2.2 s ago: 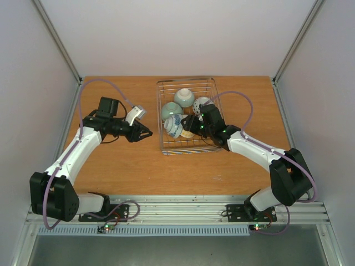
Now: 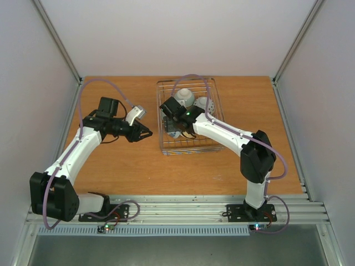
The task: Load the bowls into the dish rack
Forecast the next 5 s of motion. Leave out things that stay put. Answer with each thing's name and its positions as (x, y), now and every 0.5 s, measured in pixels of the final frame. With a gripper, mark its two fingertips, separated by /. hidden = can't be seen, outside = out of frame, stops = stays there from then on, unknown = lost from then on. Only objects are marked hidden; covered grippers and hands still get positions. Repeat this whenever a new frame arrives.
yellow bowl: (187, 128) (188, 127) (188, 126) (188, 125) (188, 124) (188, 123) (188, 122) (188, 122) stops
robot's right gripper: (163, 123)/(178, 116) (163, 123)/(178, 116) (162, 123)/(177, 115) (163, 123)/(178, 116) (163, 122)/(176, 118) (167, 120)/(175, 117) (168, 123)/(178, 119) (168, 125)/(181, 120) (168, 125)/(182, 120) (166, 127)/(179, 124) (170, 129)/(179, 127)

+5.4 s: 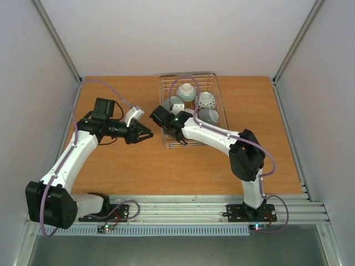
robot's right gripper: (167, 123)/(180, 119) (167, 112)/(182, 108) (167, 117)/(181, 113) (165, 113)/(181, 108) stops

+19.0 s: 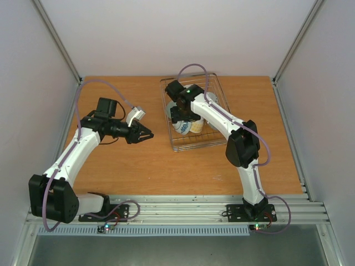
robot's right gripper: (172, 118)/(186, 112) (172, 118)/(187, 112) (173, 118)/(186, 112) (173, 118)/(186, 112) (174, 117)/(186, 112) (175, 117)/(186, 112) (177, 117)/(191, 112) (178, 117)/(192, 112) stops

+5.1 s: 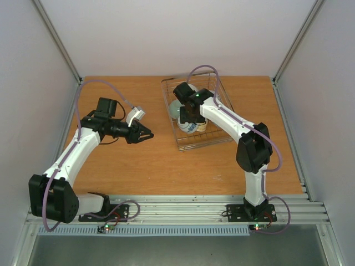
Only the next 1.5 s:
wire dish rack: (199, 111) (205, 109) (207, 108) (207, 108)
blue floral white bowl: (187, 124) (194, 122) (196, 122) (197, 121)
yellow bowl: (201, 122) (206, 120) stops
grey bowl: (218, 118) (223, 113) (224, 112) (225, 111)
robot's right gripper: (181, 117)/(192, 113) (191, 115)/(192, 114) (192, 115)/(193, 115) (191, 118)/(204, 114)

